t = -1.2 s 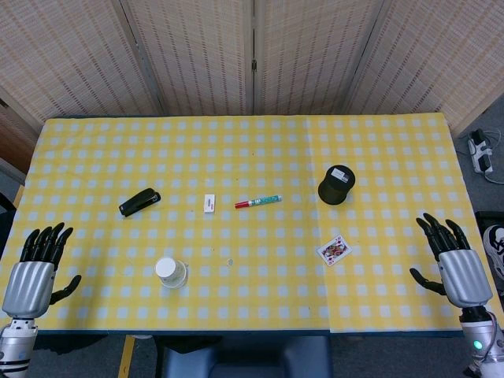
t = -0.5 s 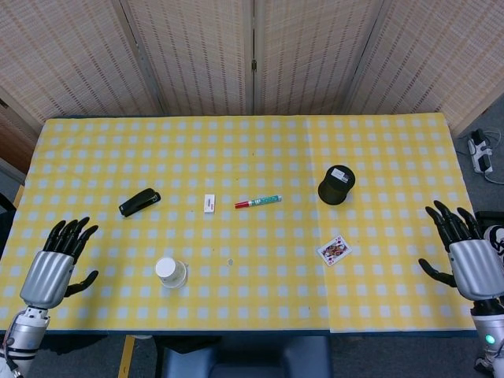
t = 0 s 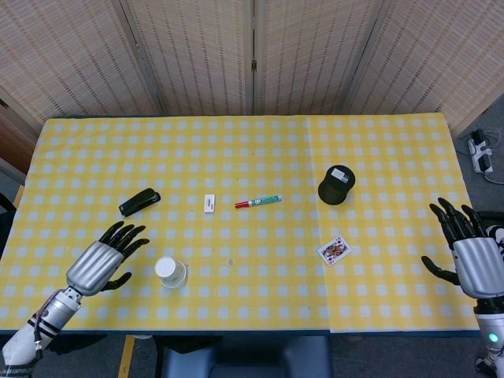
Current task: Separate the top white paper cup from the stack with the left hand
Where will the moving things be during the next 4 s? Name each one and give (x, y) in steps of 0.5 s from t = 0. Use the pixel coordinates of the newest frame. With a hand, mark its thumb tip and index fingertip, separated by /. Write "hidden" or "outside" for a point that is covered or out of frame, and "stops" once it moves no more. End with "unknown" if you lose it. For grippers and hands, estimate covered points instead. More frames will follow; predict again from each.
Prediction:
white paper cup: (170, 271) (170, 271) (170, 271) (170, 271) (168, 266) (152, 259) (134, 261) (138, 269) (141, 269)
left robot hand: (130, 274)/(148, 241) (151, 281)/(175, 250) (157, 280)/(178, 254) (158, 277)/(176, 257) (155, 274)/(171, 254) (137, 269)/(152, 246) (121, 272)/(134, 248) (125, 278)/(140, 251) (128, 279)/(146, 246)

